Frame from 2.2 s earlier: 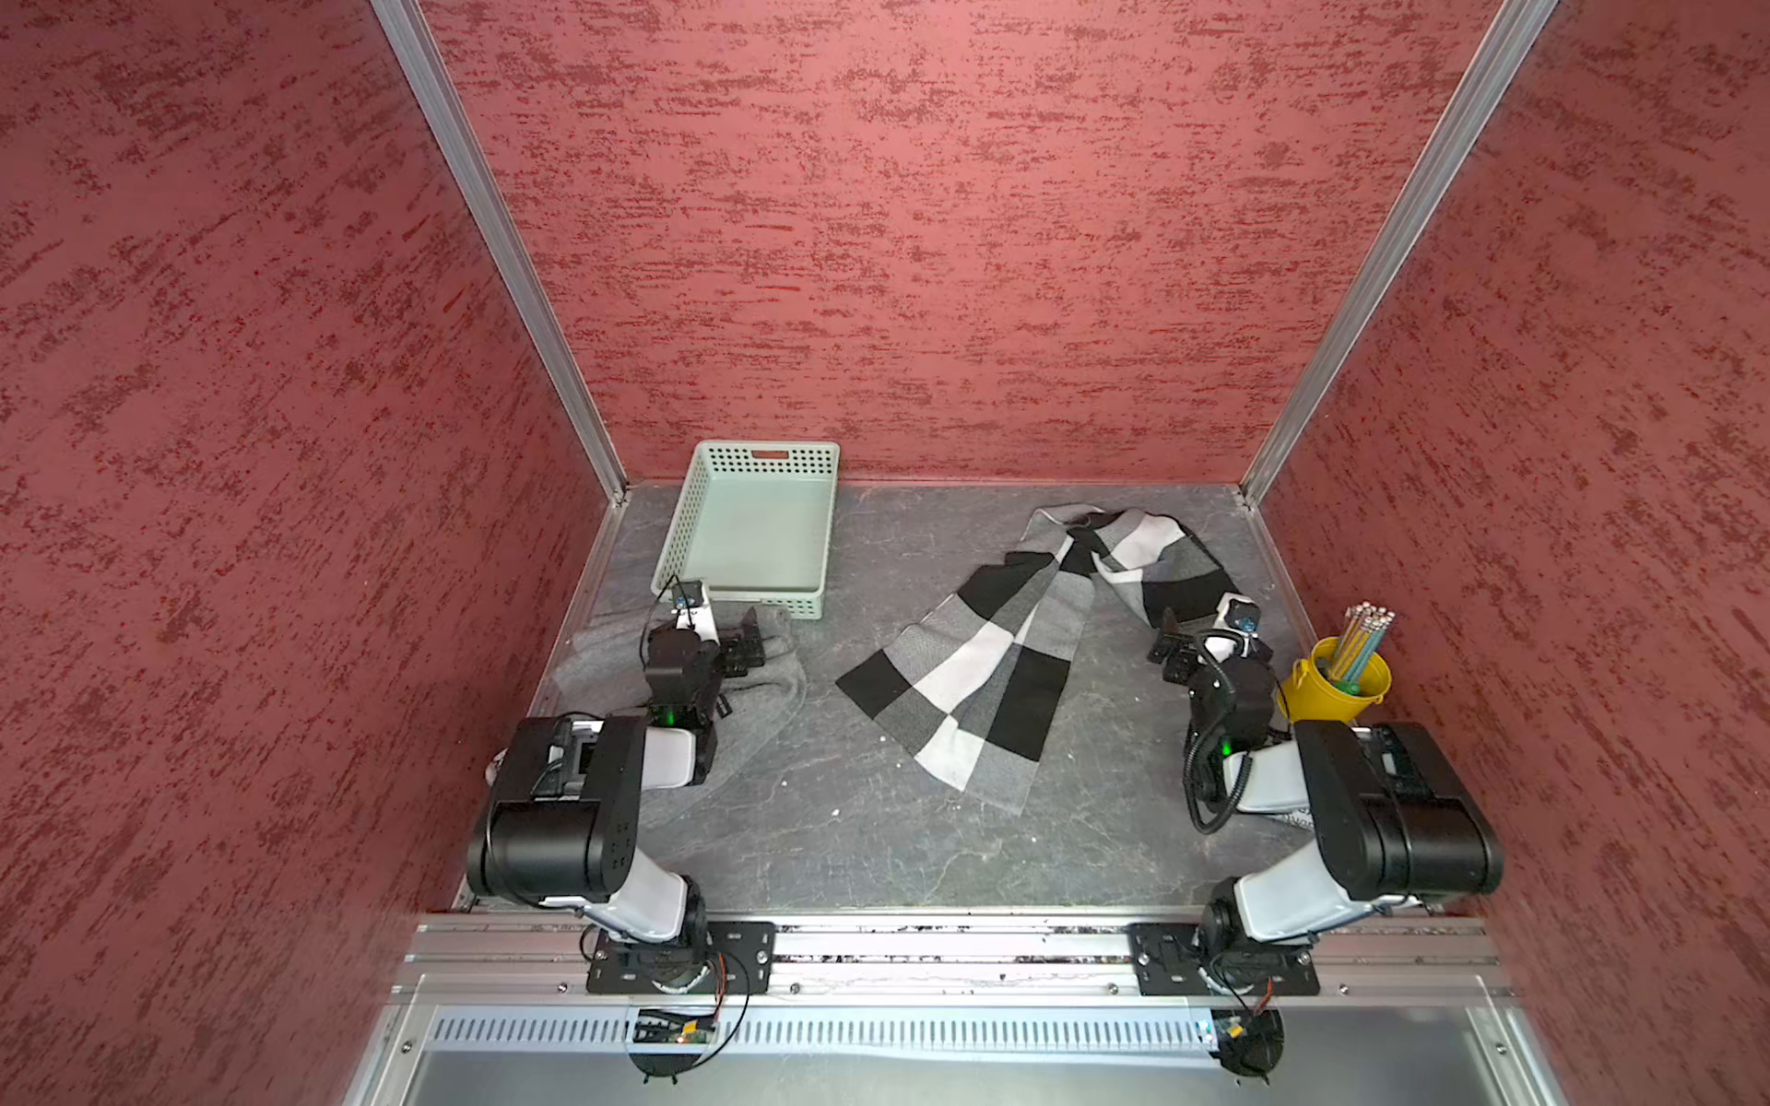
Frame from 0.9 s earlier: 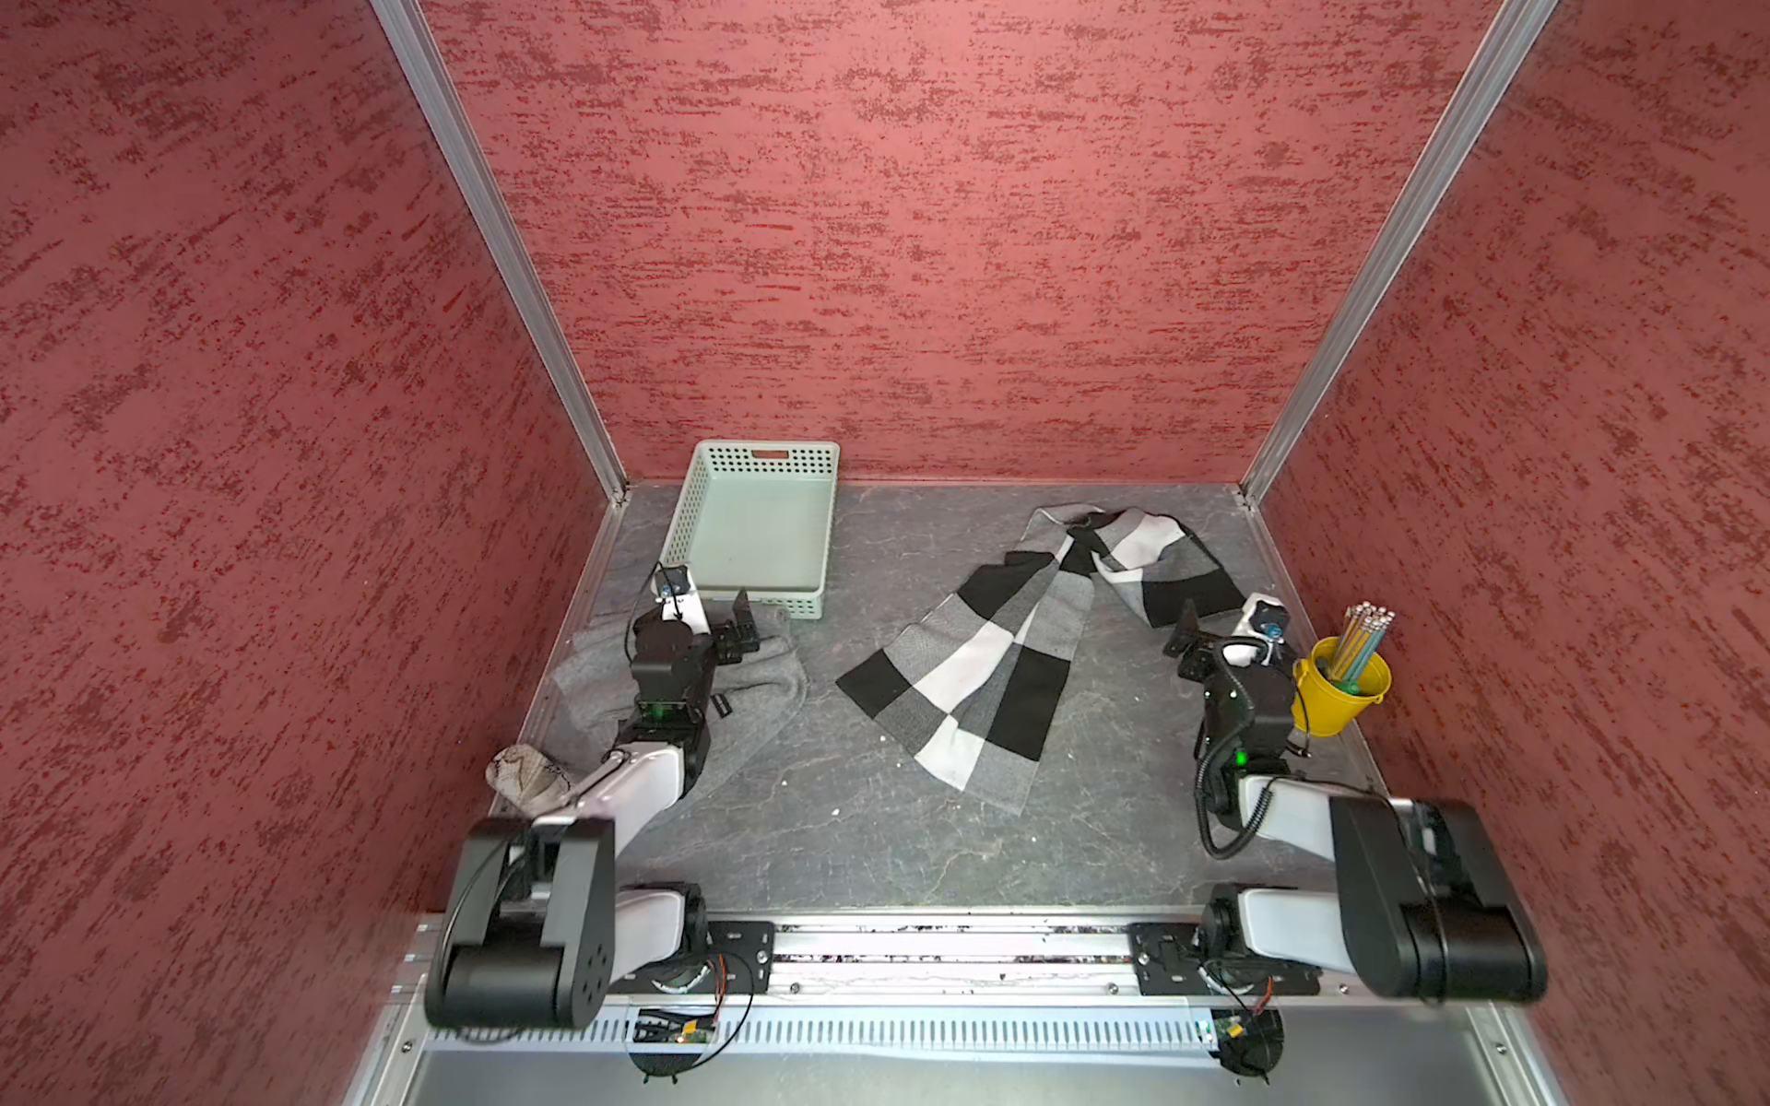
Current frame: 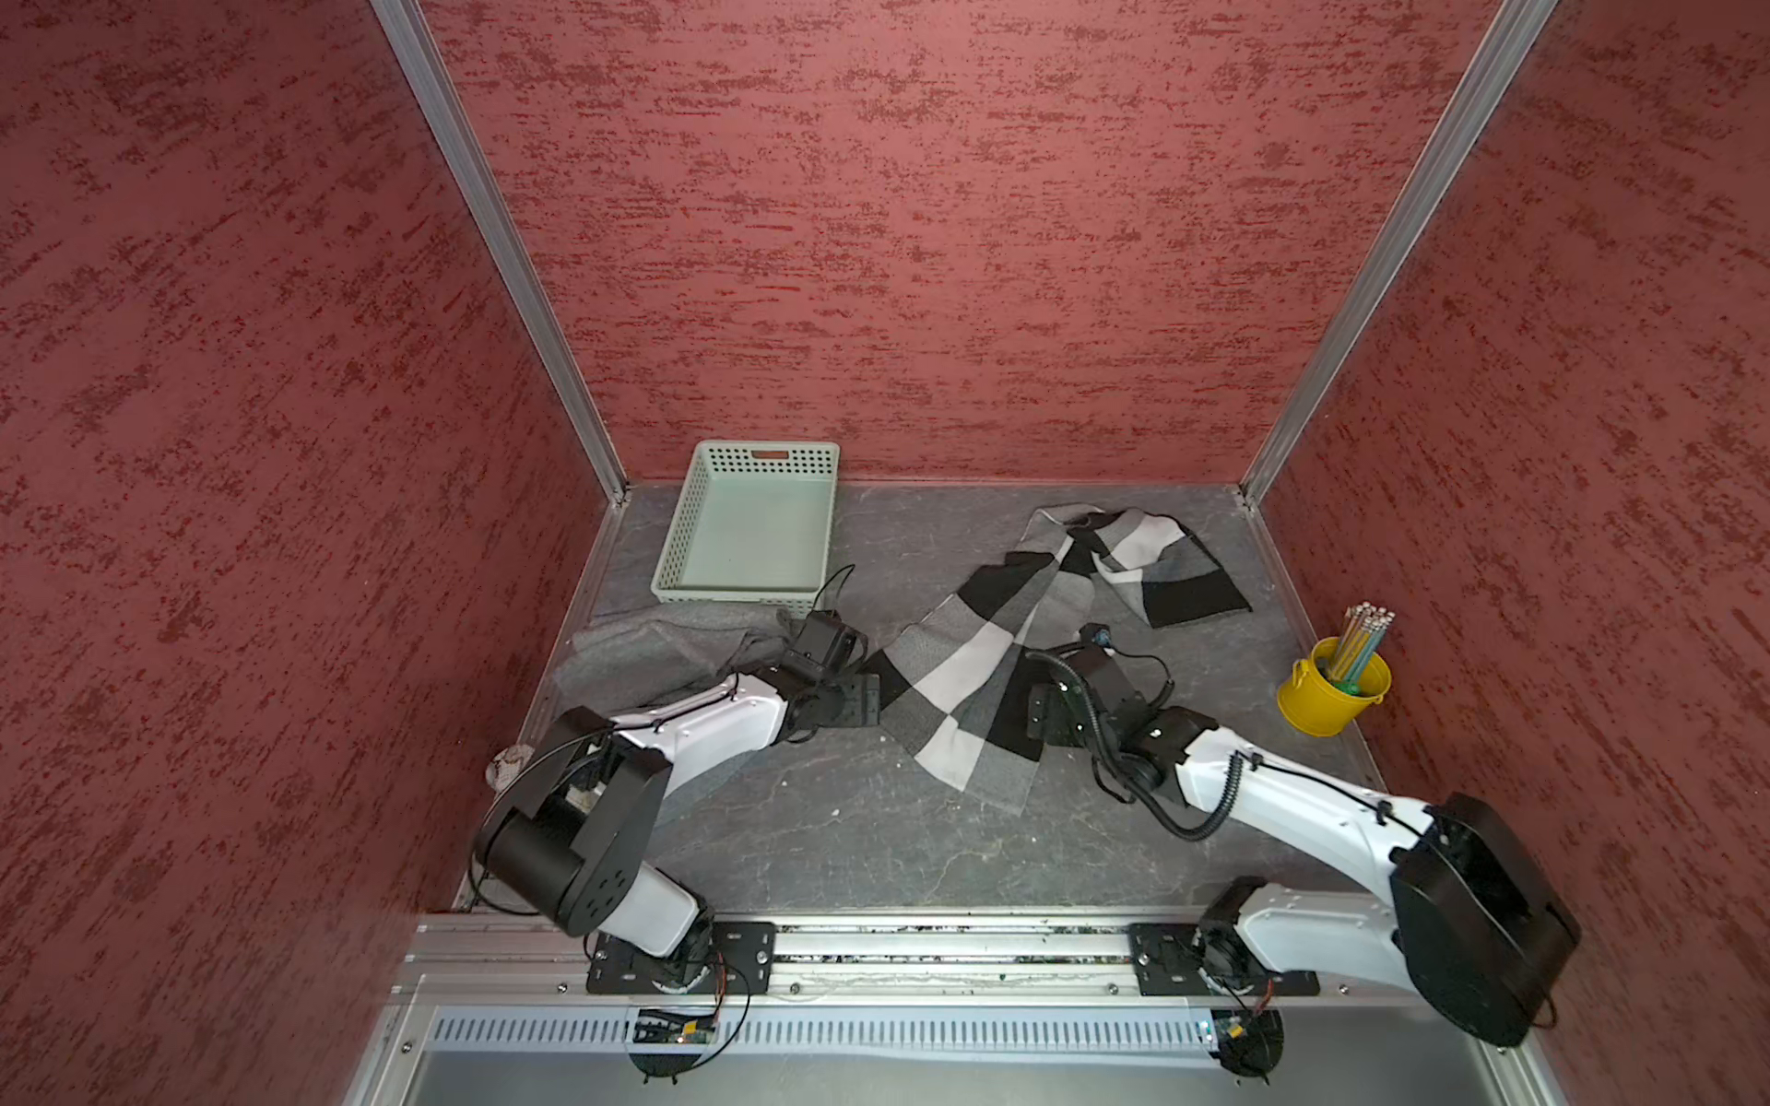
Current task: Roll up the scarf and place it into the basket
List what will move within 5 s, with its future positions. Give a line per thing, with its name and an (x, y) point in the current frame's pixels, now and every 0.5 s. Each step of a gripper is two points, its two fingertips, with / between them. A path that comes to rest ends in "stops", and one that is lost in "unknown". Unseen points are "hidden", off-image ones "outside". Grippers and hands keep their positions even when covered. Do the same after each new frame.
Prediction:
checkered scarf: (1029, 639) (1029, 639) (1020, 642) (989, 653) (984, 646) (982, 643) (982, 644) (982, 644) (957, 640) (940, 663) (924, 696)
robot's left gripper: (817, 703)/(874, 702) (855, 695)/(876, 693) (853, 677)/(855, 677) (829, 645)/(830, 645) (815, 615)/(817, 615) (811, 621)/(812, 621) (811, 631)/(813, 630) (811, 631)/(812, 631) (784, 622)/(786, 621) (724, 597)/(726, 597) (609, 572)/(612, 571)
robot's right gripper: (1032, 700)/(1090, 705) (1006, 759)/(1045, 770) (967, 794)/(968, 794) (944, 714)/(988, 716) (1104, 552)/(1165, 574) (1157, 500)/(1201, 518) (1143, 520)/(1188, 539) (1113, 523)/(1150, 538) (1162, 518)/(1163, 518) (1240, 593)/(1241, 593) (1330, 565)/(1331, 566)

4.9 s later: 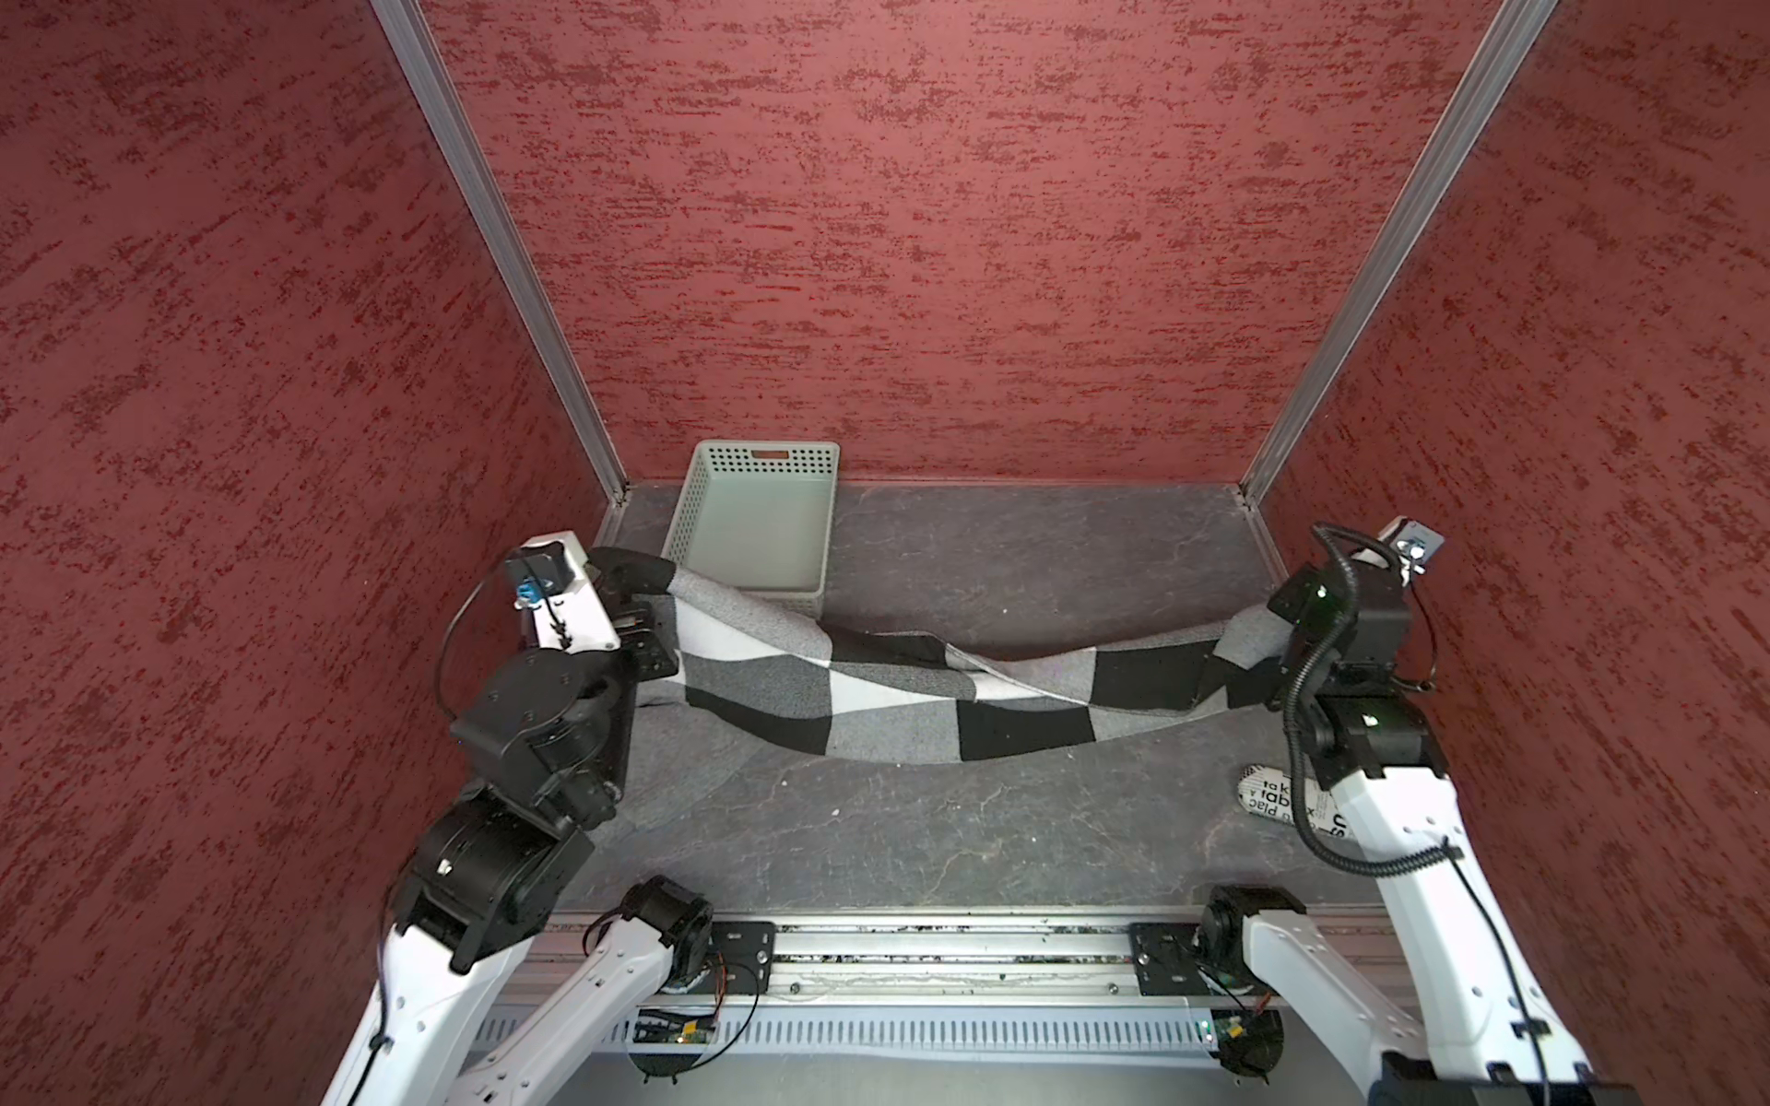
checkered scarf: (932, 691) (899, 694) (880, 683) (888, 675) (922, 672) (980, 694) stops
robot's left gripper: (623, 566)/(626, 566) (620, 653)/(622, 652) (649, 634)/(651, 633) (680, 620)/(682, 619) (686, 616)/(687, 615) (742, 671)/(743, 670) (740, 684)/(742, 684) stops
robot's right gripper: (1345, 567)/(1346, 568) (1208, 536)/(1208, 536) (1120, 515)/(1169, 524) (1140, 590)/(1165, 597) (1207, 613)/(1237, 621) (1225, 623)/(1261, 632) (1128, 523)/(1163, 528) (1131, 560)/(1166, 562) (1163, 583)/(1180, 585) (1196, 590)/(1213, 595) (1203, 628)/(1224, 636)

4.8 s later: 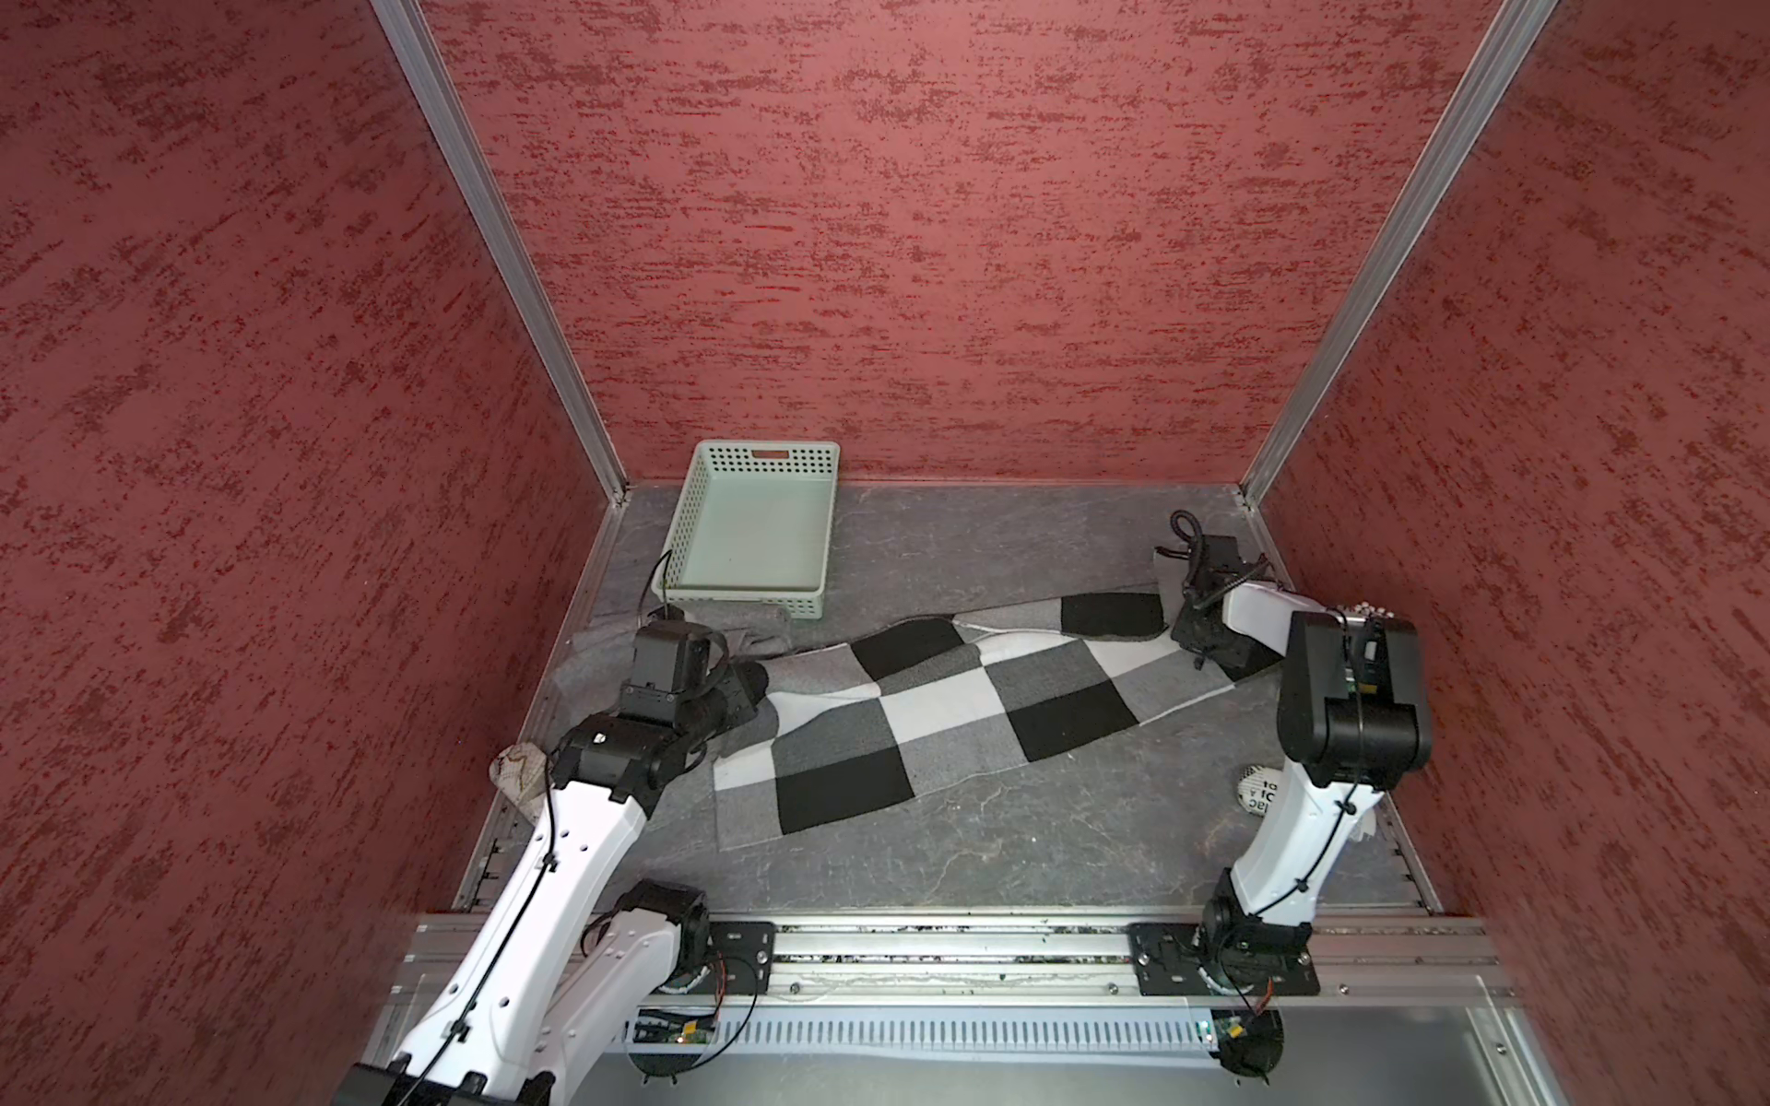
robot's left gripper: (734, 690)/(735, 689) (734, 694)/(735, 693) (731, 696)/(733, 695) (731, 696)/(733, 695) (726, 696)/(728, 695) (714, 697)/(716, 696) (715, 666)/(717, 665) (717, 668)/(719, 667) (708, 665)/(709, 664) stops
robot's right gripper: (1204, 642)/(1224, 650) (1192, 577)/(1214, 585) (1160, 545)/(1184, 552) (1159, 556)/(1179, 562) (1172, 525)/(1173, 525) (1181, 477)/(1181, 477) (1167, 444)/(1193, 465) (1094, 519)/(1131, 533) (863, 735)/(897, 719) (751, 843)/(775, 807) (726, 863)/(746, 821)

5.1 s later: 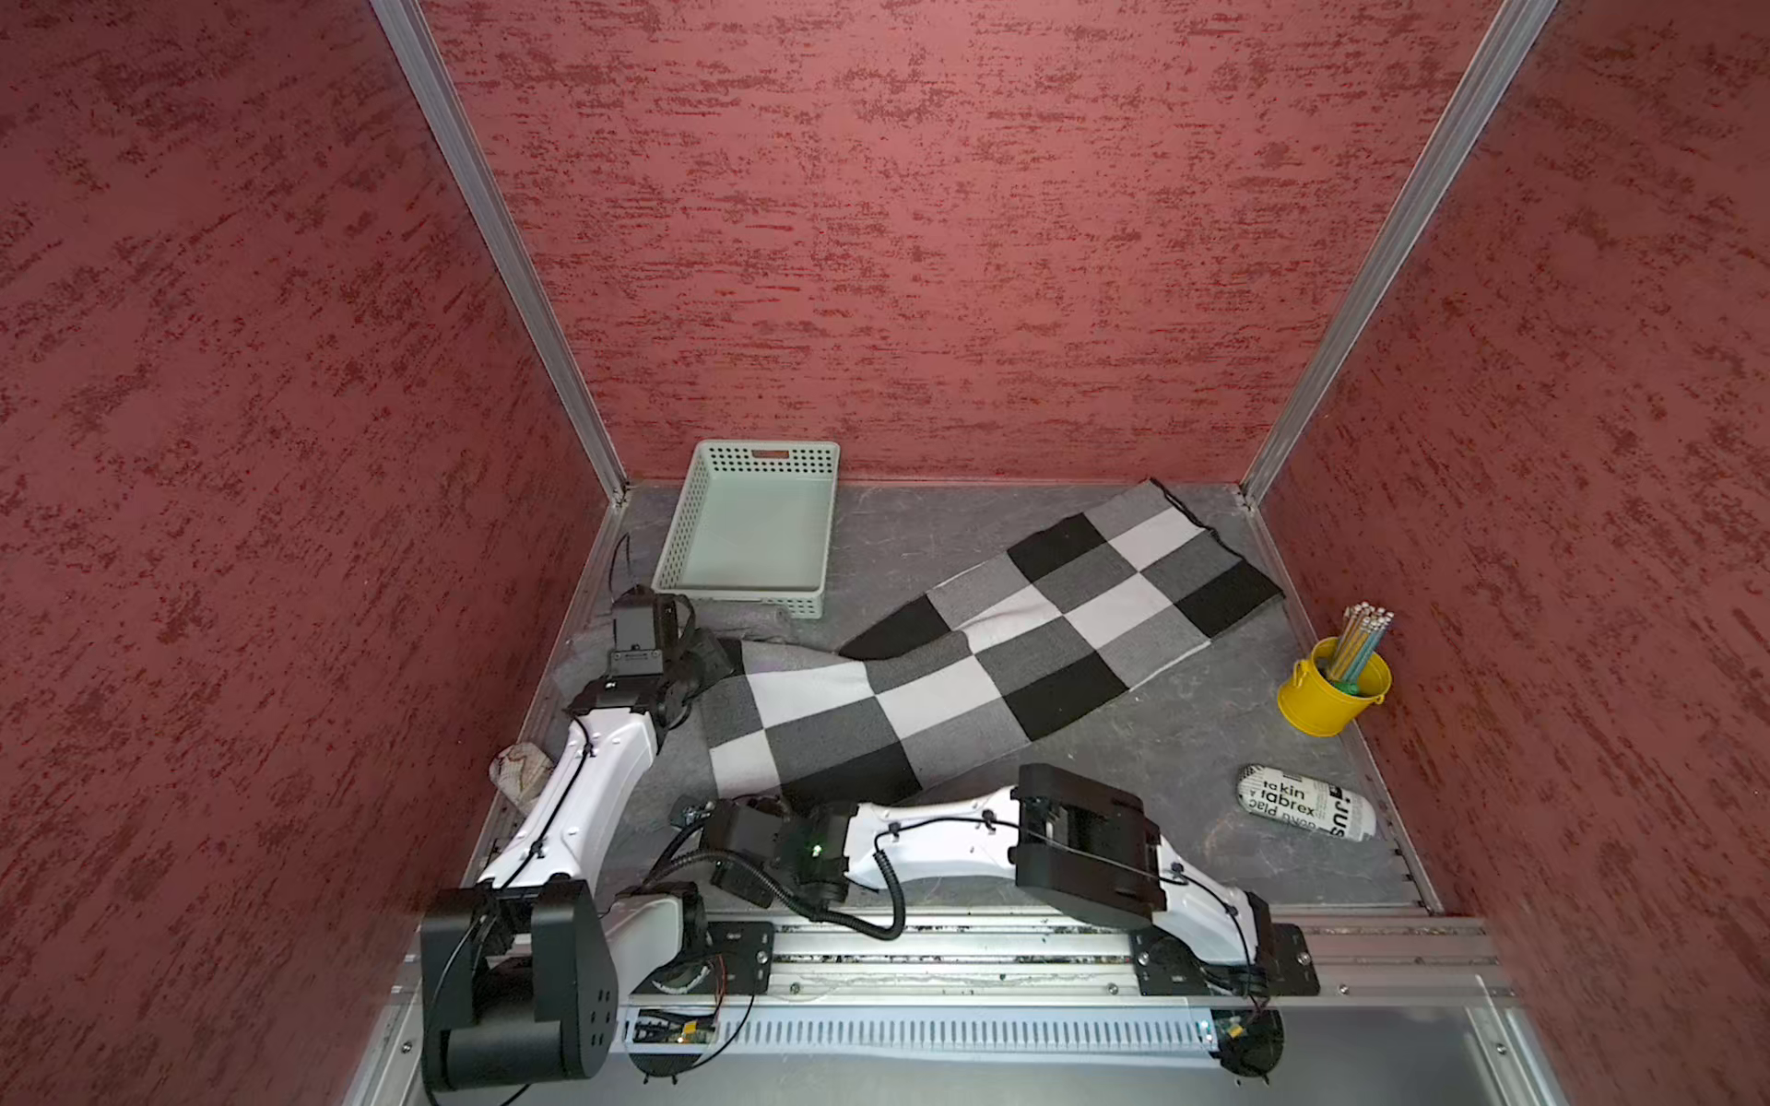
checkered scarf: (979, 669) (979, 669) (979, 655) (913, 659) (907, 672) (942, 641) (971, 630) (968, 632) (935, 640) (915, 649) (908, 659)
robot's left gripper: (708, 657)/(709, 656) (708, 657)/(709, 656) (702, 629)/(703, 628) (639, 577)/(641, 576) (726, 518)/(728, 518) (913, 439)/(915, 439) (975, 448)/(977, 448) (971, 455)/(972, 455) (822, 447)/(824, 447) (680, 518)/(682, 517) (815, 493)/(816, 492)
robot's right gripper: (724, 865)/(743, 823) (743, 846)/(744, 843) (764, 810)/(764, 809) (669, 810)/(670, 810) (824, 699)/(825, 699) (1049, 623)/(1049, 623) (1135, 610)/(1135, 610) (1103, 615)/(1103, 615) (932, 653)/(932, 653) (771, 734)/(771, 734) (947, 647)/(947, 647)

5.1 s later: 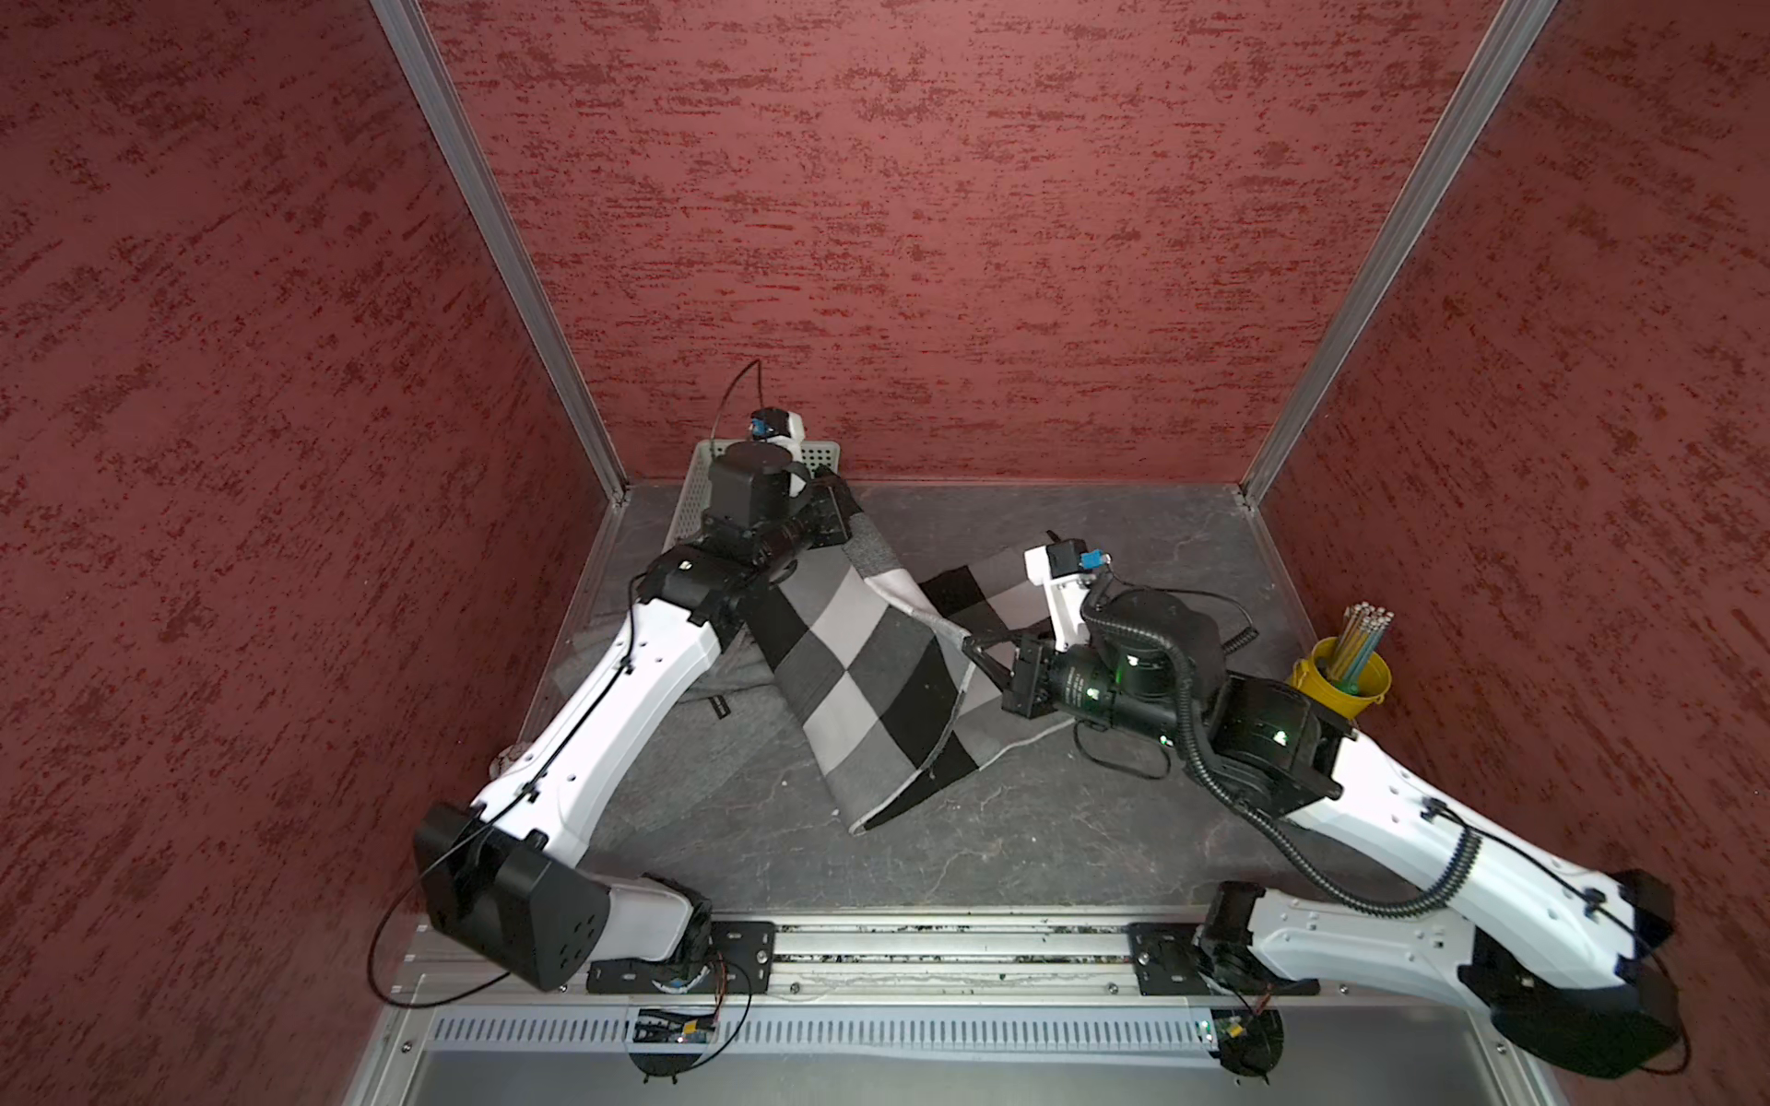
checkered scarf: (907, 661) (936, 656) (965, 650) (986, 650) (996, 659) (998, 661) (998, 661) (1008, 650) (1024, 639) stops
robot's left gripper: (837, 490)/(839, 490) (929, 478)/(930, 478) (993, 485)/(995, 485) (1021, 501)/(1022, 501) (1048, 533)/(1049, 533) (1025, 529)/(1050, 521) (911, 524)/(942, 521) (902, 678)/(928, 678) (957, 738)/(986, 744) (865, 686)/(894, 680) (858, 710)/(882, 700)
robot's right gripper: (963, 648)/(963, 648) (1061, 636)/(1061, 636) (1117, 627)/(1117, 627) (1152, 646)/(1153, 646) (1171, 671)/(1171, 671) (1171, 661)/(1204, 677) (1128, 637)/(1155, 653) (1116, 647)/(1132, 656) (1124, 575)/(1147, 583) (1070, 628)/(1103, 628) (991, 782)/(1024, 762)

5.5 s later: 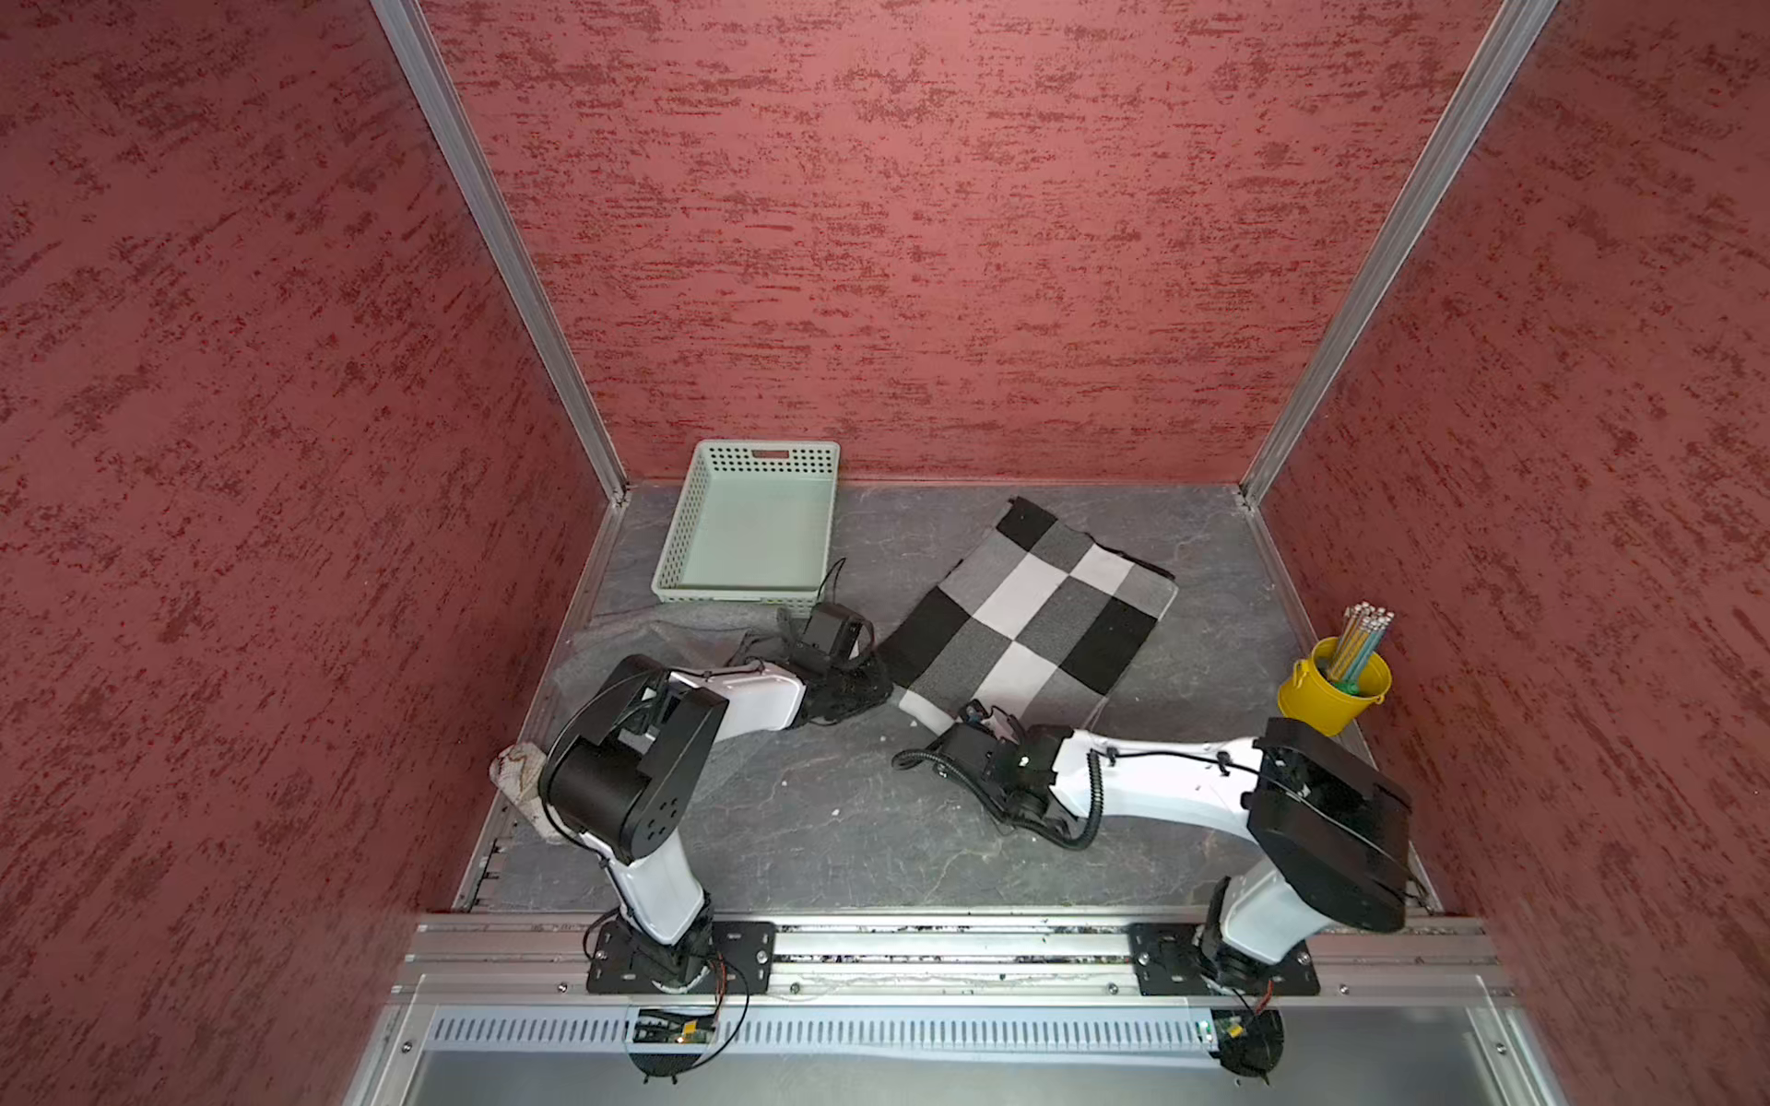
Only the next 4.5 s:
checkered scarf: (1029, 628) (1021, 633) (996, 653) (996, 653) (996, 652) (997, 648) (1001, 641) (1001, 640) (1000, 651) (998, 664)
robot's left gripper: (884, 691)/(892, 688) (869, 678)/(870, 677) (843, 674)/(844, 673) (863, 649)/(870, 647) (853, 643)/(876, 635) (890, 670)/(901, 667) (904, 672)/(913, 668) (901, 666)/(911, 662) (853, 640)/(867, 635) (867, 688)/(882, 686)
robot's right gripper: (1004, 795)/(1035, 772) (999, 792)/(1000, 792) (966, 805)/(966, 805) (982, 759)/(982, 759) (992, 749)/(993, 749) (994, 735)/(1018, 733) (927, 751)/(961, 724) (952, 752)/(970, 733) (926, 767)/(928, 766) (966, 747)/(968, 747)

